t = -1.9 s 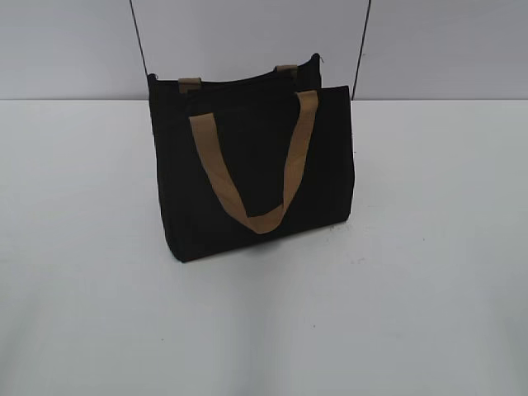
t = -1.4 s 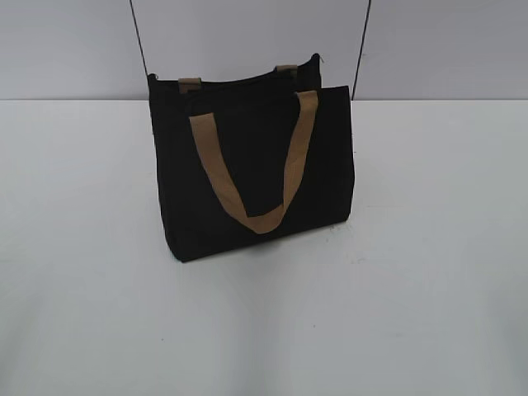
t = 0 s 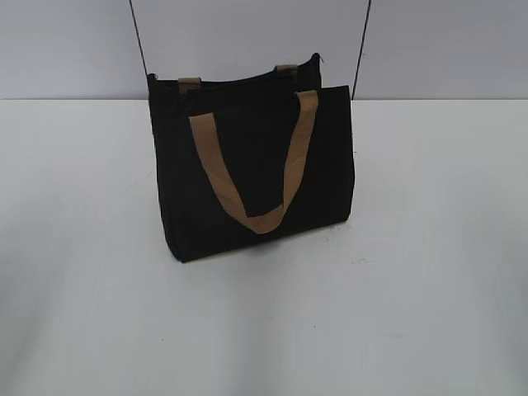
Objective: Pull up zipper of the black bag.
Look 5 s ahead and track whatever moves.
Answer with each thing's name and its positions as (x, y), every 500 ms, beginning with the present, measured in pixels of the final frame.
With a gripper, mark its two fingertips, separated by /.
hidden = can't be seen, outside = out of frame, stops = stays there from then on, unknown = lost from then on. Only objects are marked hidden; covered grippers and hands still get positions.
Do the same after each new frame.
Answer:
silver zipper pull with ring: hidden hidden hidden hidden hidden hidden hidden (122, 97) (137, 100) (152, 103) (157, 99)
robot's left gripper: outside (46, 147)/(70, 174) (114, 162)/(130, 186) (152, 176)/(165, 199) (160, 182)/(172, 205) (172, 187)/(178, 202) (146, 165)/(148, 169) (116, 125)/(118, 127) (105, 102)/(106, 104) (93, 80)/(95, 82) (98, 95)/(100, 96)
robot's right gripper: outside outside (507, 16)/outside (444, 6)/outside (443, 6)/outside (443, 6)/outside (438, 1)/outside outside (210, 32)/(239, 24) (184, 40)/(212, 32) (184, 51)/(210, 41)

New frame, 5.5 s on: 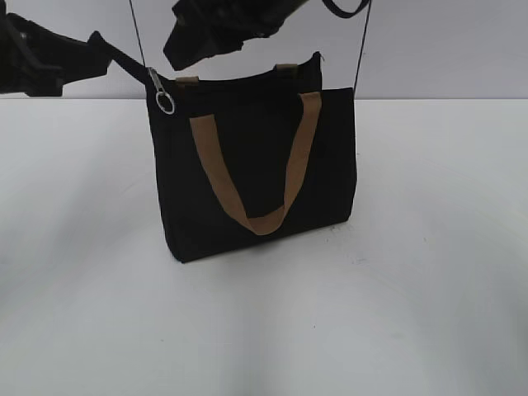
silver zipper pull with ring: (162, 93) (161, 92) (161, 91) (162, 93) (167, 97) (205, 91) (274, 80) (306, 79) (311, 84) stops
robot's left gripper: (102, 58)/(103, 59) (102, 55)/(104, 56) (102, 54)/(104, 55) (102, 55)/(104, 56) (91, 94)/(93, 96) (62, 120)/(63, 121) (59, 124)/(60, 125) (60, 124)/(61, 125) (52, 114)/(65, 125) (25, 126)/(58, 133) outside
robot's right gripper: (173, 59)/(198, 48) (145, 91)/(167, 78) (160, 110)/(178, 96) (164, 94)/(165, 94) (171, 100)/(171, 100) (210, 91)/(210, 91) (278, 83)/(278, 83) (316, 82)/(316, 82) (325, 49)/(345, 43) (394, 23)/(421, 17) (504, 38)/outside

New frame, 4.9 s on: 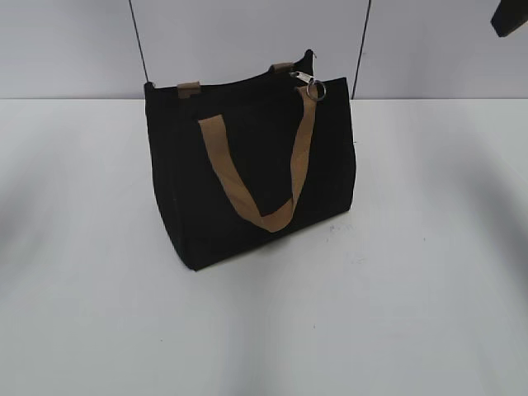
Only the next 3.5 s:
robot's right gripper: (489, 36)/(520, 28) outside outside outside outside outside stops

